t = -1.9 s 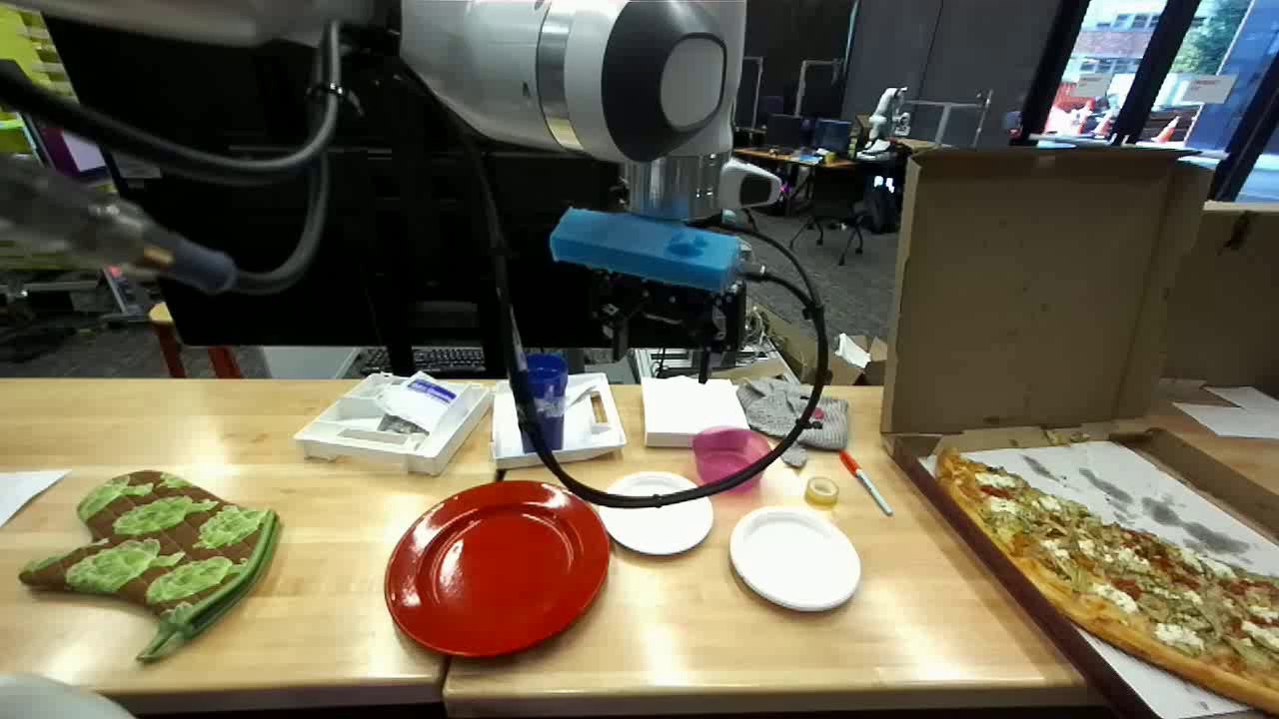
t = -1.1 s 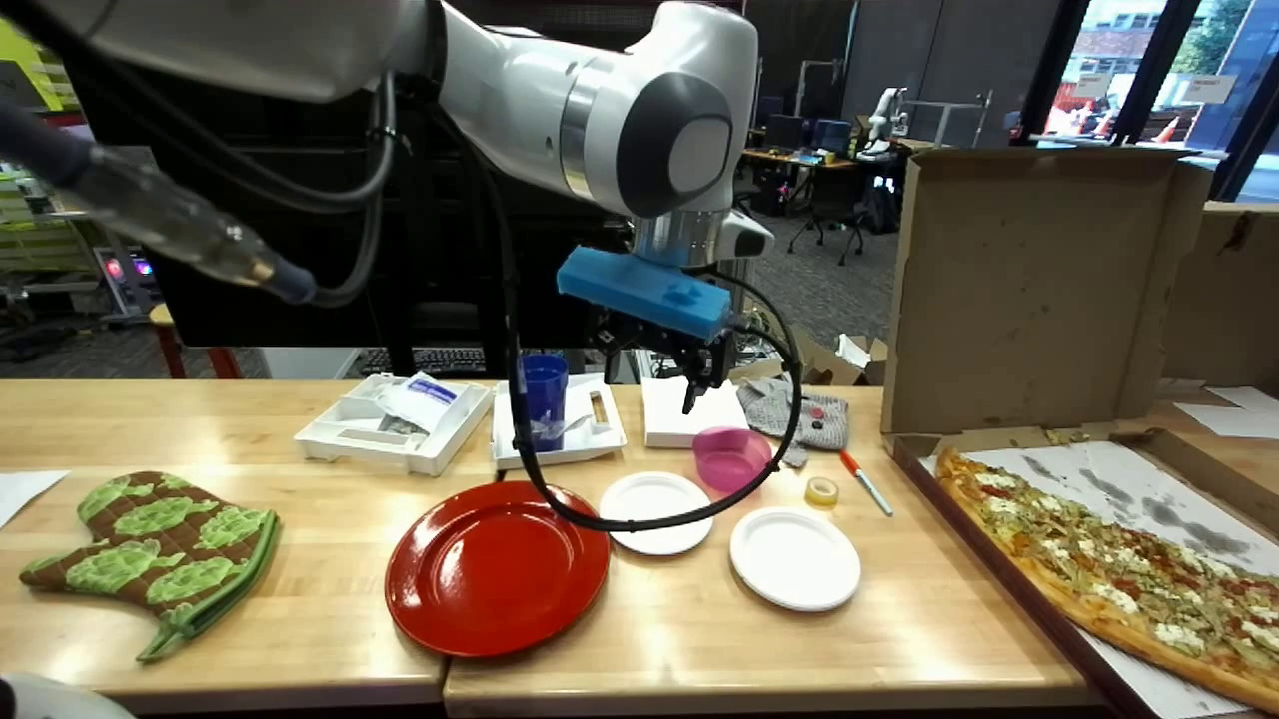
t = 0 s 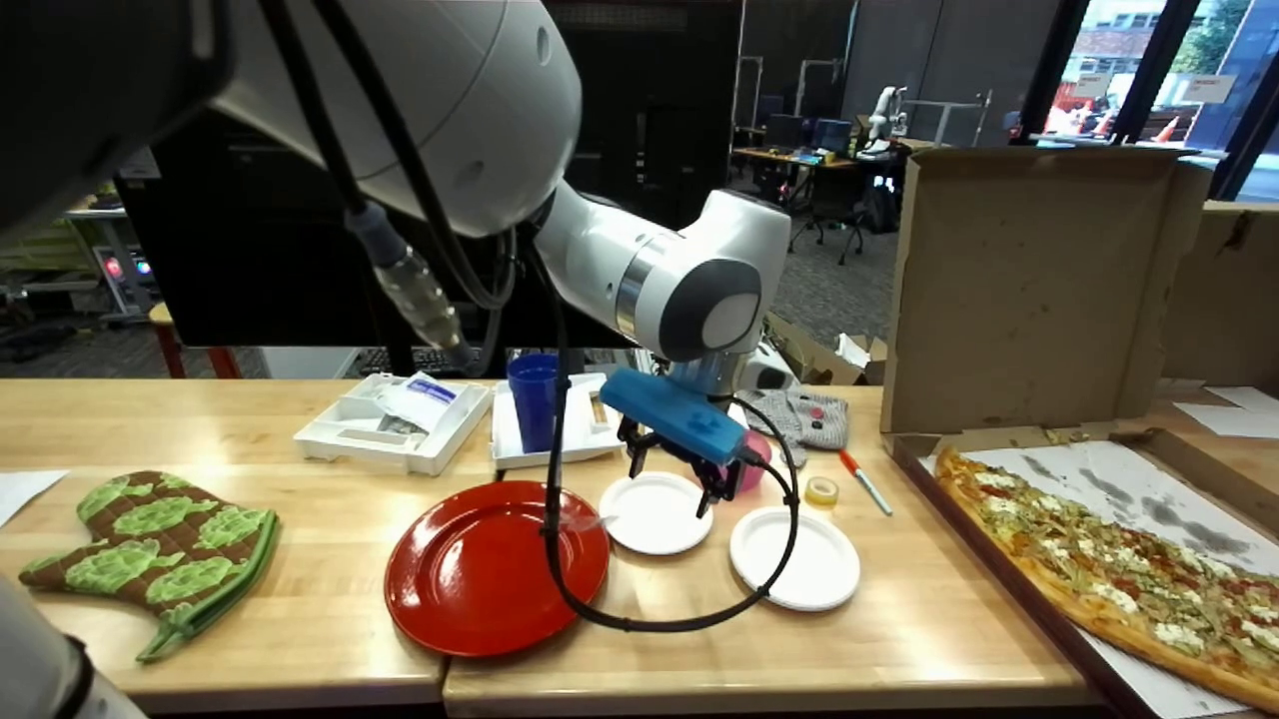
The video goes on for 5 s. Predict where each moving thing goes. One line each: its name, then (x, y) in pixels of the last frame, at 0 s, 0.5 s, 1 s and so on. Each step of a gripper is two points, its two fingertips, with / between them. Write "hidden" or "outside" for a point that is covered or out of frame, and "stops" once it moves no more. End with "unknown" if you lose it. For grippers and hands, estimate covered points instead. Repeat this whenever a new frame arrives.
gripper: (698, 513)/(637, 477) (698, 512)/(637, 477) (696, 514)/(639, 475) (718, 533)/(665, 489) (700, 547)/(655, 496) (703, 555)/(662, 499) (704, 558)/(665, 501) (698, 552)/(659, 495) stops

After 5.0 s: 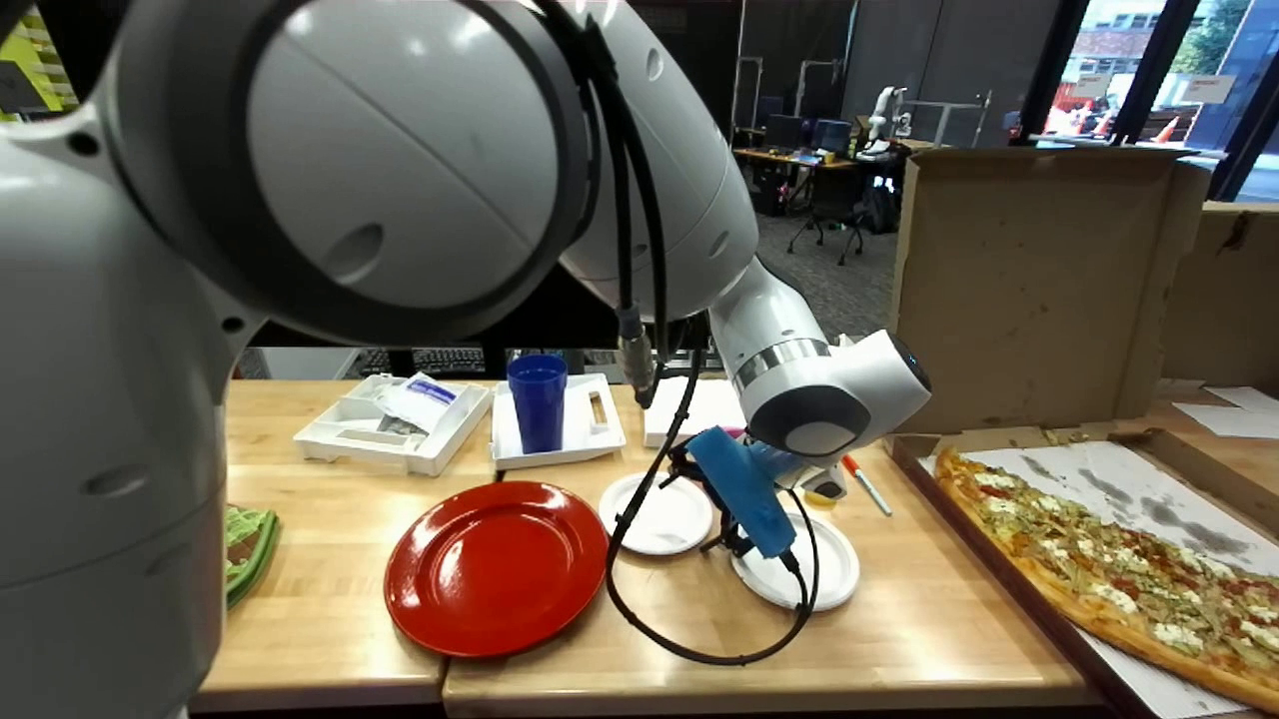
small white paper plate: (655, 513) (655, 513) (655, 513) (650, 508) (643, 499) (649, 494) (644, 492) (638, 479) (626, 469) (585, 487) (556, 532)
gripper: (700, 544)/(662, 488) (702, 546)/(665, 490) (700, 542)/(662, 486) (692, 539)/(658, 488) (681, 526)/(668, 507) (685, 515)/(682, 510) (677, 501)/(675, 499) (684, 483)/(682, 481) (667, 473)/(665, 471) (628, 493)/(626, 490) (607, 535)/(605, 533)

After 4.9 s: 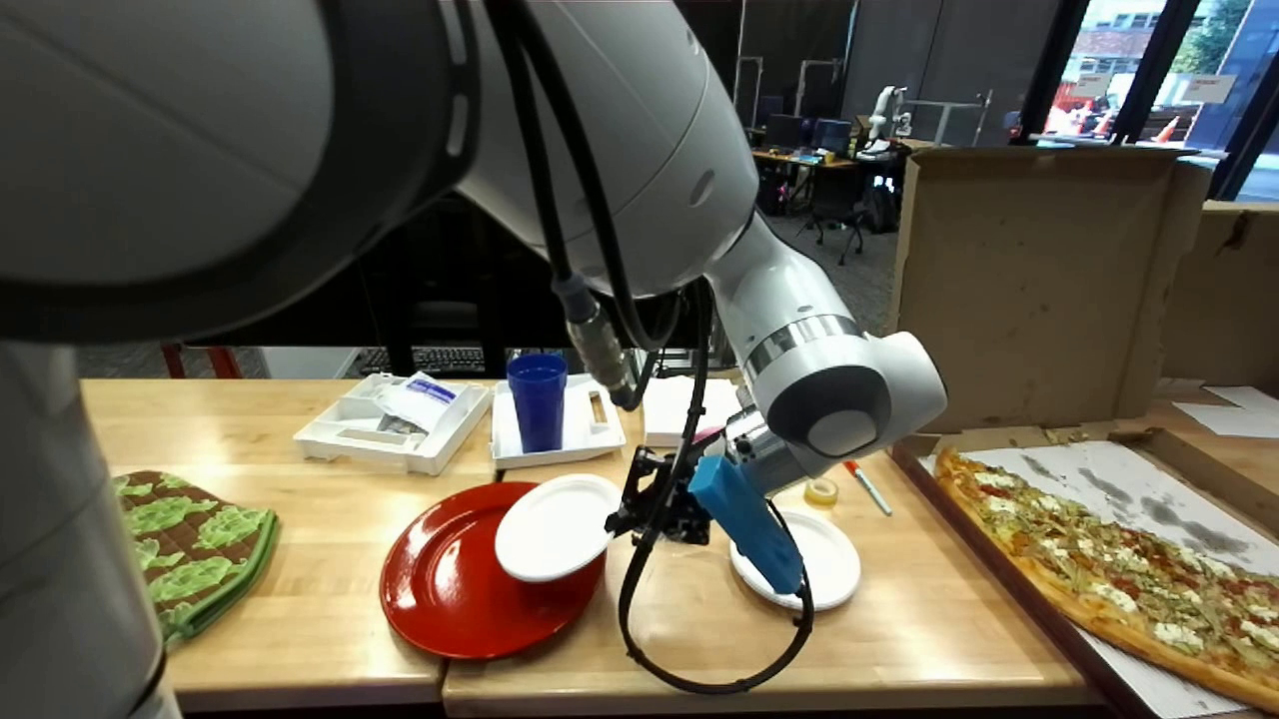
small white paper plate: (558, 527) (546, 560) (535, 576) (522, 566) (509, 553) (501, 553) (500, 561) stops
gripper: (609, 530)/(606, 527) (603, 560)/(600, 558) (588, 561)/(585, 559) (574, 546)/(570, 544) (559, 529)/(556, 528) (548, 522)/(545, 521) (561, 534)/(533, 525) (595, 522)/(535, 504) (663, 491)/(600, 473) (737, 514)/(672, 483) (774, 558)/(712, 513)

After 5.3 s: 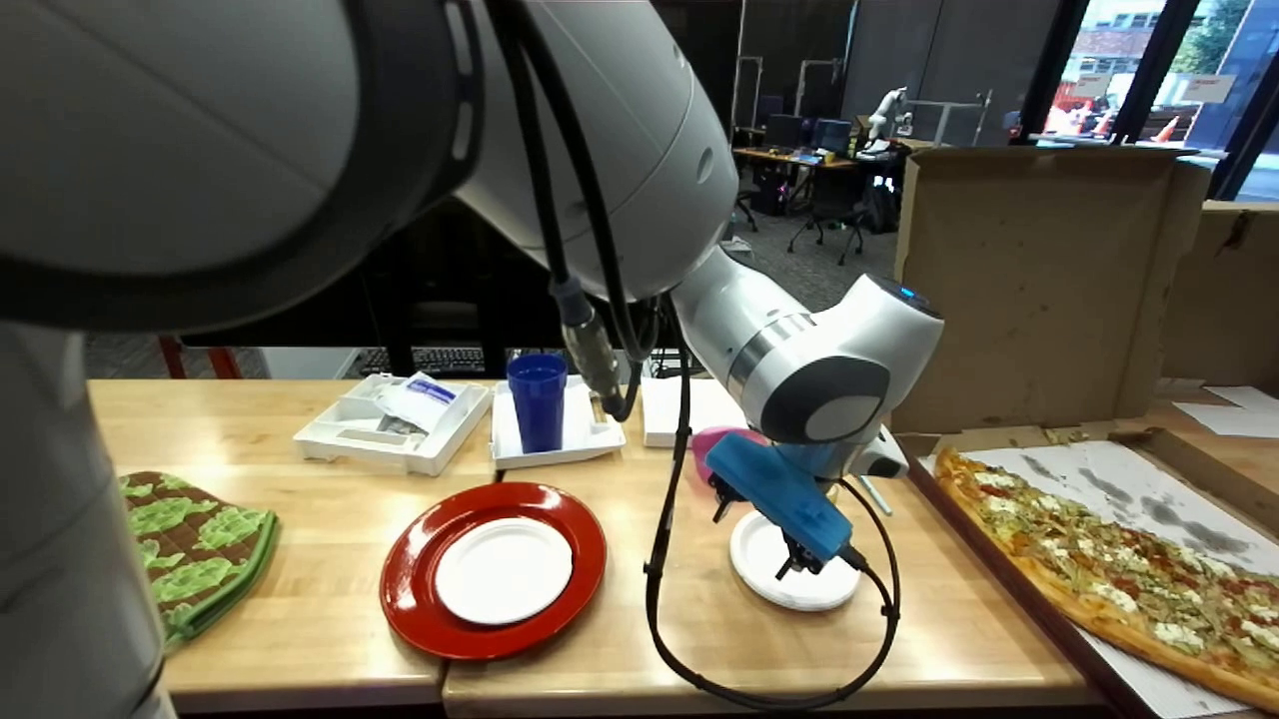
gripper: (777, 572)/(719, 521) (784, 571)/(729, 519) (772, 576)/(719, 521) (792, 578)/(741, 519) (805, 581)/(757, 518) (831, 582)/(784, 516) (835, 605)/(789, 535) (828, 614)/(784, 544) (840, 622)/(796, 550) (835, 615)/(795, 542) (828, 607)/(796, 532)

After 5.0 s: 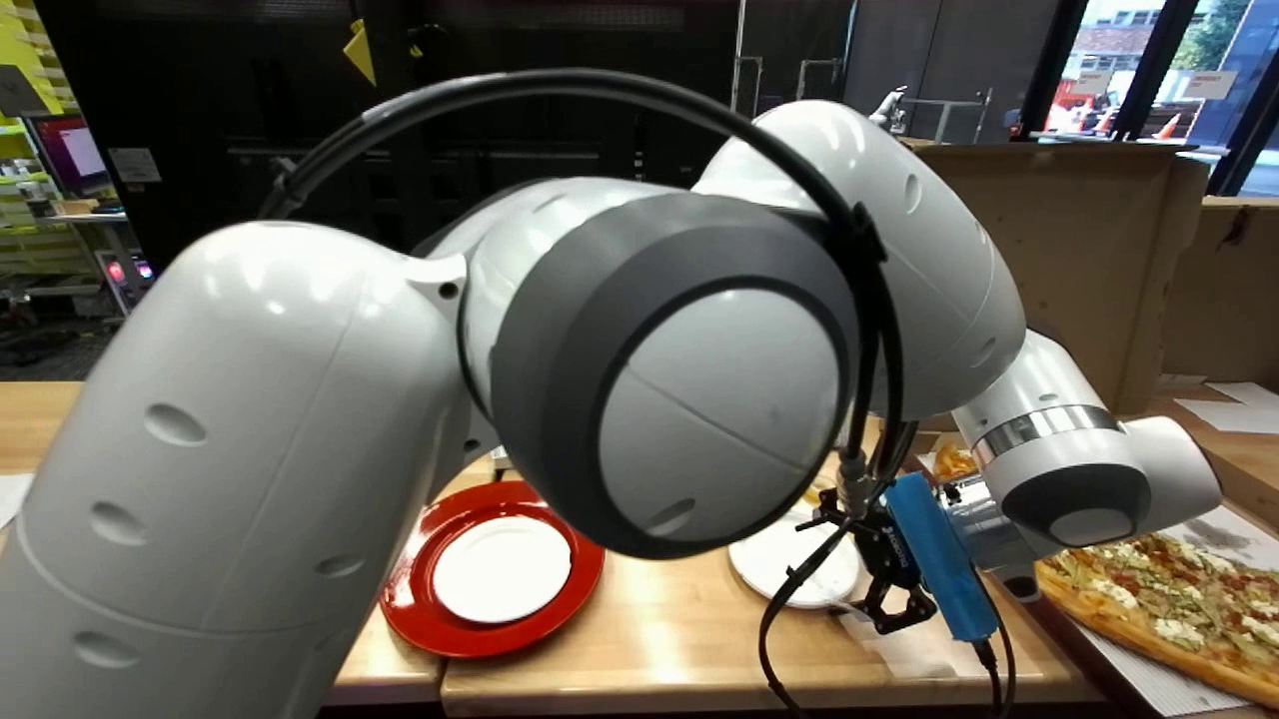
small white paper plate: (795, 557) (794, 556) (780, 538) (766, 524) (763, 519) hidden hidden hidden (759, 537) stops
gripper: (828, 607)/(796, 532) (826, 606)/(797, 535) (809, 587)/(793, 546) (807, 562)/(803, 553) (808, 558)/(803, 549) (794, 542)/(790, 533) (795, 517)/(790, 508) (793, 506)/(789, 497) (792, 504)/(787, 495) (809, 523)/(788, 487) (818, 549)/(781, 482)

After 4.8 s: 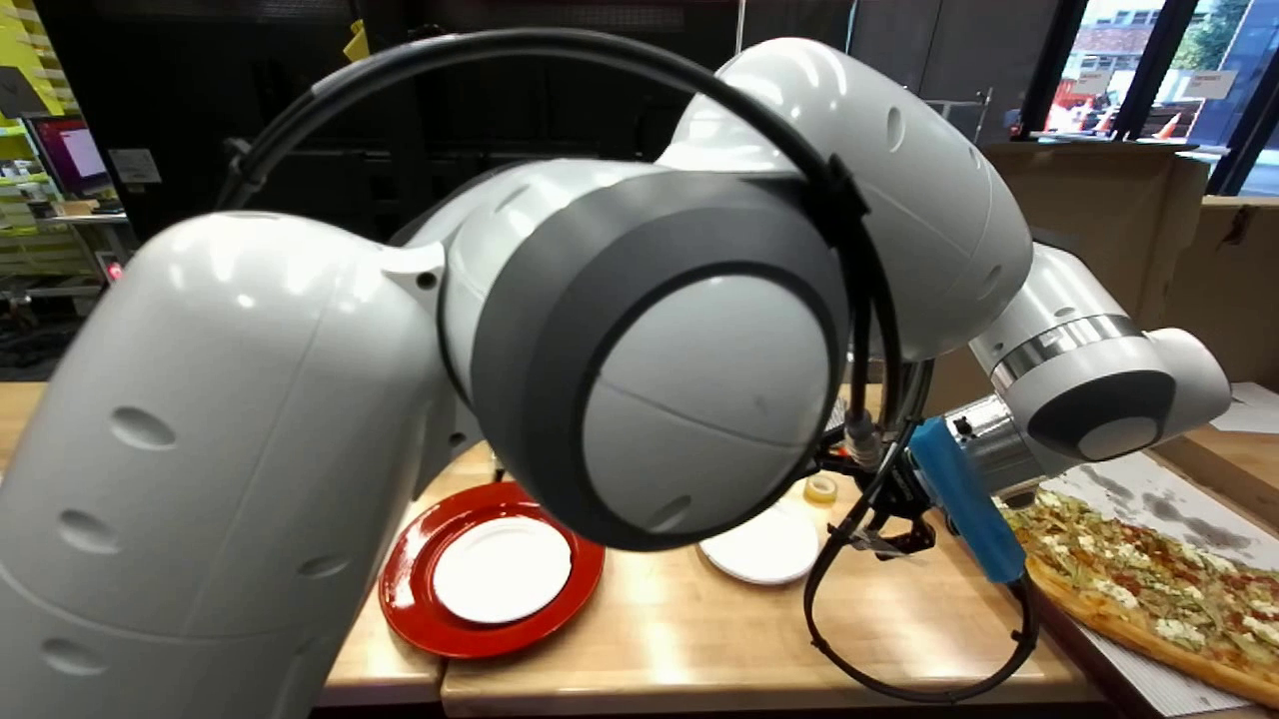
gripper: (822, 540)/(788, 482) (802, 563)/(770, 495) (801, 580)/(771, 510) (801, 580)/(773, 509) (793, 573)/(768, 503) (791, 574)/(767, 503) (782, 566)/(760, 497) (765, 543)/(755, 511) (758, 529)/(755, 519) (757, 523)/(754, 514) (742, 507)/(738, 497)

